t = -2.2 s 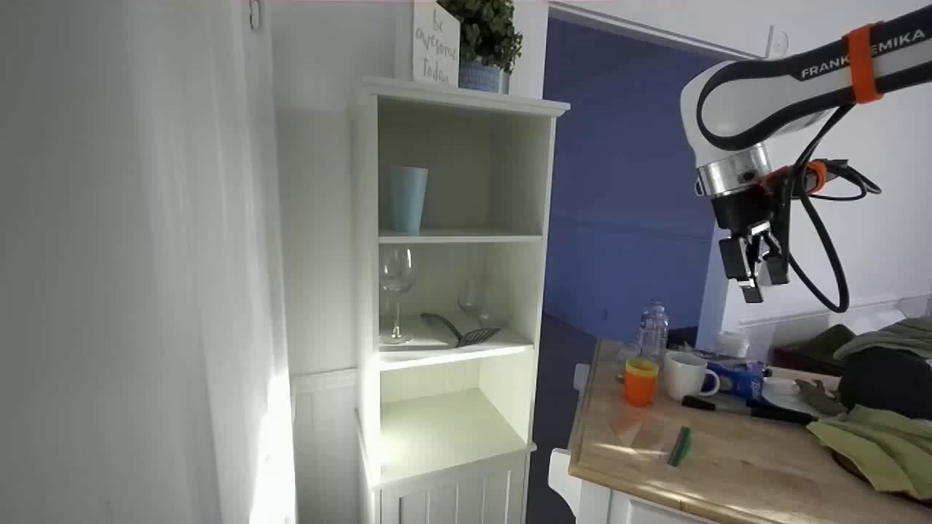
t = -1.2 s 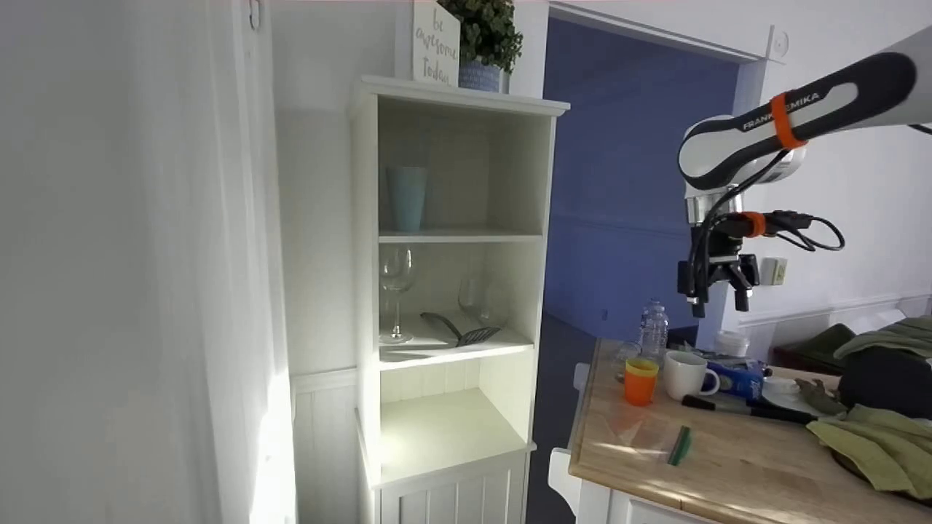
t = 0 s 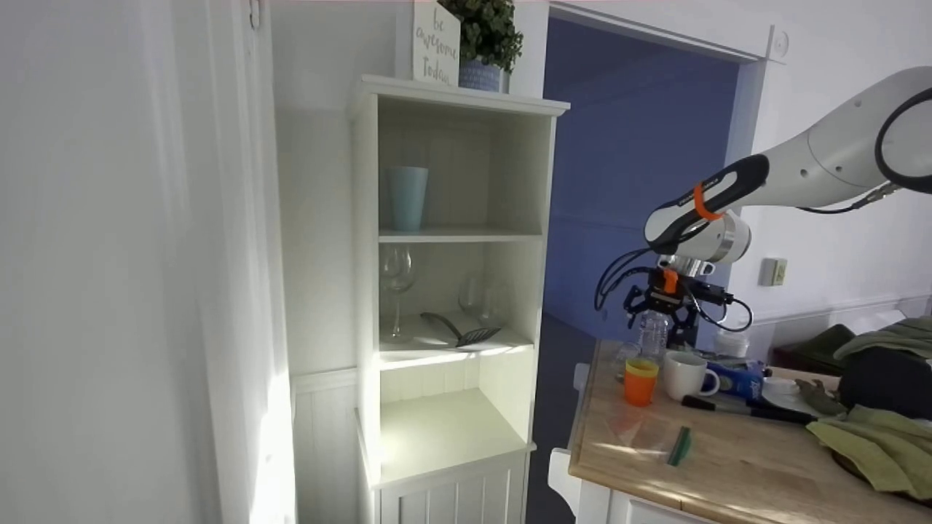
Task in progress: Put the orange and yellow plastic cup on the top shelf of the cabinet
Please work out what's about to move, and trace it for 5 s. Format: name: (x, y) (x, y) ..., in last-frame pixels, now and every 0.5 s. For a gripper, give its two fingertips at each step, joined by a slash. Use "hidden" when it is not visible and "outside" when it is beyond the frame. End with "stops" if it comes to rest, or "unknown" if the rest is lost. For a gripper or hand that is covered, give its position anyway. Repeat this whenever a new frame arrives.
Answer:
orange and yellow plastic cup: (639, 381) (639, 381) (639, 381) (639, 381) (634, 375) (630, 354) (648, 325) (671, 296) (640, 265) (618, 260) (598, 259)
gripper: (669, 340)/(632, 328) (677, 359)/(639, 348) (677, 370)/(640, 358) (665, 374)/(643, 367) (654, 371)/(651, 371) (648, 347)/(645, 347) (682, 312)/(679, 312) (698, 279)/(695, 279) (661, 249)/(657, 248) (660, 252)/(657, 251) (634, 251)/(630, 250)

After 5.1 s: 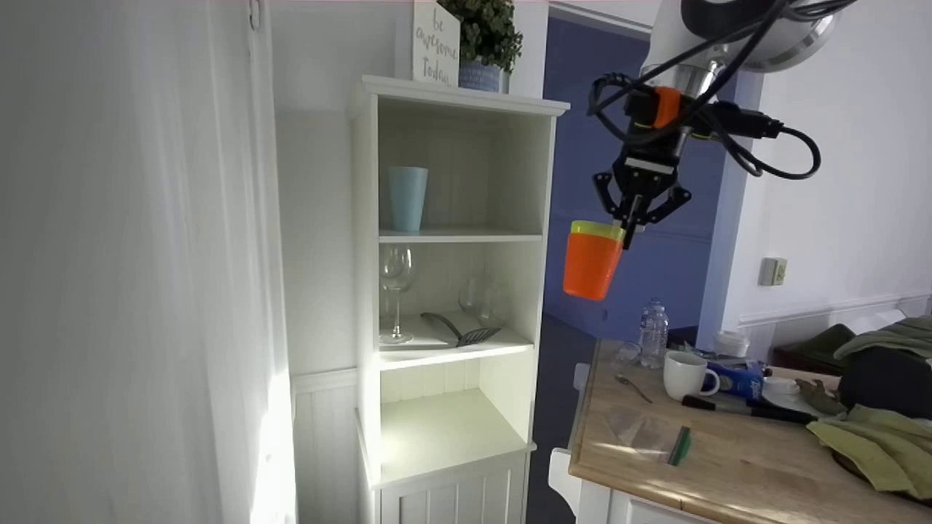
orange and yellow plastic cup: (593, 259) (574, 228) (546, 214) (528, 210) (520, 208) (514, 206) (512, 205) (510, 206) stops
gripper: (624, 247)/(620, 246) (606, 214)/(602, 213) (569, 205)/(567, 204) (545, 199)/(543, 198) (541, 199)/(538, 198) (532, 199)/(530, 198) (529, 200)/(528, 199) (531, 199)/(520, 191) (529, 194)/(506, 173) (532, 193)/(501, 172) (543, 181)/(501, 163)

